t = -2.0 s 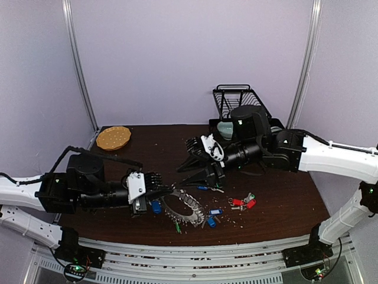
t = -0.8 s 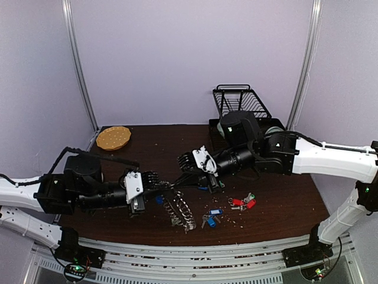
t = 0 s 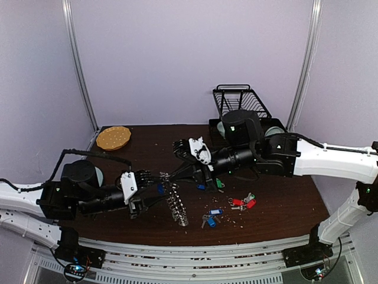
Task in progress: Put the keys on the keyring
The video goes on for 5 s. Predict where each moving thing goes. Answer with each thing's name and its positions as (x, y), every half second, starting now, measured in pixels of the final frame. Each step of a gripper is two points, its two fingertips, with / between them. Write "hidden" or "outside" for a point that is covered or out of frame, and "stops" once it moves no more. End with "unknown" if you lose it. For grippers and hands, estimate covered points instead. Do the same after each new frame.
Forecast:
large metal keyring with tagged keys: (174, 199) (172, 198) (170, 196) (171, 194) (170, 180) (161, 153) (161, 154) (161, 153) (160, 149) (159, 147) (154, 148)
left gripper: (164, 178)/(166, 196) (164, 173)/(167, 180) (165, 169)/(167, 175) (163, 167)/(167, 177) (150, 155)/(158, 165) (152, 114)/(154, 117) (159, 120)/(160, 123) (164, 125)/(165, 129) (164, 125)/(164, 129) (159, 126)/(160, 129) (146, 122)/(147, 125)
right gripper: (168, 177)/(169, 179) (167, 175)/(168, 177) (167, 172)/(168, 175) (167, 169)/(168, 172) (171, 153)/(171, 155) (163, 136)/(163, 138) (161, 134)/(161, 137) (159, 134)/(159, 136) (156, 133)/(156, 136) (152, 133)/(152, 136) (146, 134)/(146, 136)

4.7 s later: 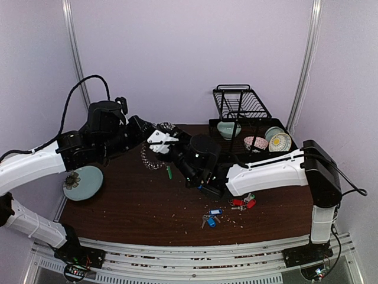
large metal keyring with tagged keys: (158, 146) (151, 150) (173, 147) (161, 163) (155, 169) (153, 159) (159, 163) (163, 170) (163, 174) (164, 177) (167, 181)
left gripper: (155, 126)/(155, 130) (138, 118)/(140, 121) (133, 118)/(141, 125) (139, 127)/(145, 136) (148, 132)/(152, 141) (153, 133)/(155, 139) (155, 131)/(156, 138) (155, 136)/(157, 143) (156, 146)/(157, 150) (156, 153)/(156, 156) (153, 154)/(154, 160)
right gripper: (148, 134)/(148, 136) (144, 134)/(144, 136) (163, 122)/(163, 124) (157, 134)/(157, 136) (158, 139)/(158, 142) (159, 137)/(159, 140) (159, 135)/(159, 138) (161, 138)/(161, 144) (164, 144)/(164, 153) (166, 150)/(166, 160) (162, 156)/(162, 163)

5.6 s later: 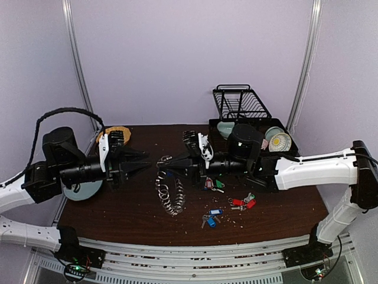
large metal keyring with tagged keys: (169, 186) (165, 183) (160, 184) (161, 183) (162, 183) (164, 184) (166, 185) (168, 186) (168, 183) (166, 182) (158, 196)
left gripper: (149, 154)/(152, 164) (157, 154)/(157, 160) (157, 152)/(157, 159) (159, 153)/(159, 158) (161, 154)/(161, 157) (161, 155)/(161, 159) (160, 156)/(160, 161) (160, 157)/(160, 163) (162, 156)/(162, 161) (164, 157)/(164, 161) (156, 175)/(156, 178)
right gripper: (158, 163)/(158, 166) (158, 154)/(158, 157) (158, 154)/(158, 157) (160, 154)/(160, 157) (161, 155)/(161, 158) (161, 156)/(161, 159) (160, 157)/(160, 160) (160, 158)/(160, 161) (162, 155)/(162, 159) (164, 153)/(165, 161) (194, 151)/(194, 154)

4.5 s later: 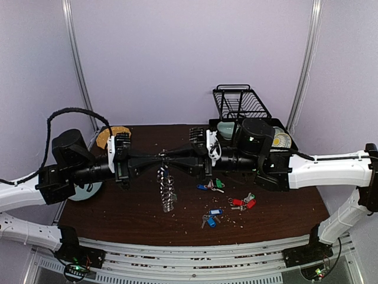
large metal keyring with tagged keys: (166, 182) (158, 196) (158, 213) (159, 211) (164, 212) (163, 211) (161, 210) (166, 211) (172, 212) (173, 213) (177, 216)
key with blue tag: (209, 221) (209, 221) (209, 221) (209, 221) (209, 221) (209, 221) (209, 221) (208, 210) (206, 194) (202, 193) (195, 199)
left gripper: (164, 157)/(164, 161) (156, 176)/(156, 178) (150, 189)/(150, 191) (150, 187)/(150, 190) (154, 189)/(154, 191) (153, 189)/(153, 192) (152, 190)/(152, 192) (158, 192)/(158, 194) (165, 194)/(165, 196) (172, 198)/(172, 201) (176, 198)/(176, 201)
right gripper: (164, 153)/(165, 161) (194, 151)/(195, 154) (208, 183)/(209, 186) (213, 196)/(215, 199) (215, 205)/(217, 207) (211, 210)/(214, 212) (208, 216)/(210, 217) (207, 205)/(208, 206) (207, 188)/(208, 190) (200, 185)/(201, 188) (195, 191)/(195, 193)

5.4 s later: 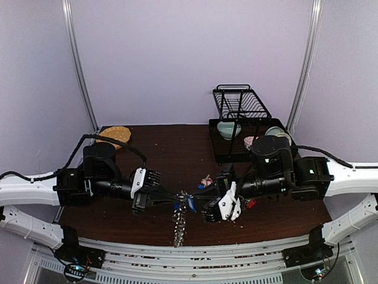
large metal keyring with tagged keys: (180, 219) (181, 216) (190, 219) (188, 219) (186, 219) (185, 219) (189, 219) (178, 203) (172, 203) (173, 201) (174, 200)
key with blue tag: (191, 203) (187, 200) (186, 200) (186, 204) (187, 204) (188, 203) (186, 197) (189, 171) (192, 179) (185, 182) (183, 187)
left gripper: (180, 198)/(180, 201) (180, 199)/(180, 202) (181, 199)/(181, 202) (181, 199)/(181, 202) (182, 199)/(182, 202) (183, 199)/(183, 202) (185, 201)/(185, 204) (175, 187)/(175, 189) (169, 184)/(169, 187) stops
right gripper: (191, 195)/(191, 197) (188, 193)/(188, 195) (188, 193)/(188, 195) (189, 196)/(189, 198) (190, 196)/(190, 198) (190, 195)/(190, 198) (184, 189)/(184, 191) (190, 165)/(191, 167) (192, 168)/(193, 170) (186, 172)/(187, 175) (183, 178)/(184, 180)

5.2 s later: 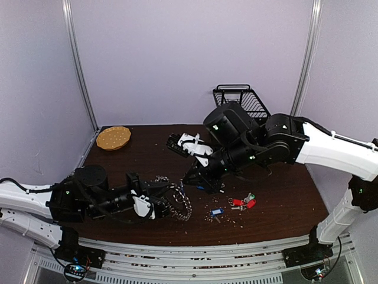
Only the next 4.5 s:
large metal keyring with tagged keys: (174, 199) (177, 203) (177, 203) (177, 199) (179, 202) (183, 209) (171, 202) (171, 197) stops
key with blue tag: (182, 189) (181, 190) (181, 190) (181, 192) (192, 204) (207, 219) (202, 225) stops
left gripper: (171, 184)/(171, 187) (171, 185)/(171, 188) (172, 185)/(172, 188) (173, 182)/(173, 185) (173, 184)/(173, 187) (173, 189)/(173, 191) (171, 183)/(171, 185) (167, 177)/(167, 179) (164, 176)/(164, 179) (167, 178)/(167, 180)
right gripper: (182, 180)/(182, 182) (179, 180)/(180, 182) (179, 180)/(180, 183) (176, 183)/(177, 185) (190, 196)/(191, 198) (210, 212)/(213, 214) (202, 174)/(209, 187) (186, 143)/(187, 163) (174, 177)/(176, 188) (169, 176)/(170, 182)

